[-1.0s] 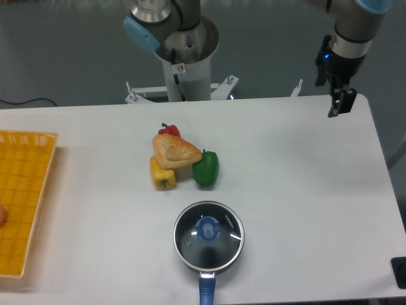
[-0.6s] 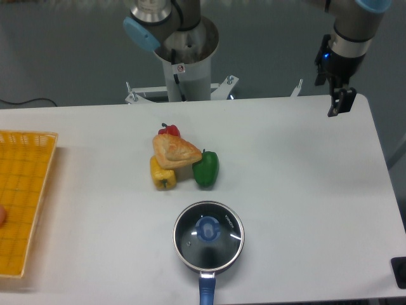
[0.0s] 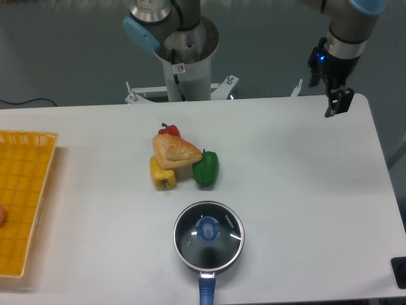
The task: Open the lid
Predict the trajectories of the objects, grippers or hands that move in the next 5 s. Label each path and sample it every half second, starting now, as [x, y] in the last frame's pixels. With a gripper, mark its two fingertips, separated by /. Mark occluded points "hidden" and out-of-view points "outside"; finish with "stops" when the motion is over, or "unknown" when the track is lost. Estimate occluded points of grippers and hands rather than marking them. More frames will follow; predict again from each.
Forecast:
gripper: [329, 115]/[314, 87] [312, 128]/[290, 102] [300, 137]/[271, 116] [286, 150]/[251, 137] [273, 170]/[239, 153] [250, 191]/[230, 162] [226, 210]/[215, 177] [218, 224]/[207, 190] [213, 242]/[203, 208] [212, 244]/[201, 210] [212, 246]/[200, 212]

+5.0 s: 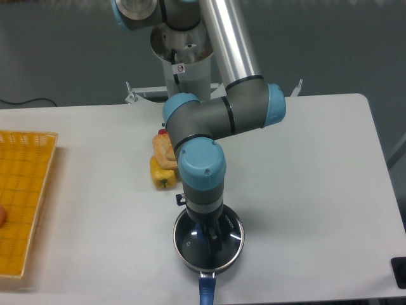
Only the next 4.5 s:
glass lid with blue knob: [209, 235] [209, 235] [209, 235] [208, 234] [207, 232] [207, 231] [210, 226] [222, 210] [234, 193] [240, 184]
gripper: [212, 246]/[200, 212] [212, 247]/[200, 213] [213, 246]/[201, 213] [212, 245]/[200, 214] [212, 242]/[201, 216] [211, 238]/[202, 216] [211, 236]/[201, 216] [212, 228]/[202, 207] [232, 197]/[221, 177] [261, 187]/[250, 166]

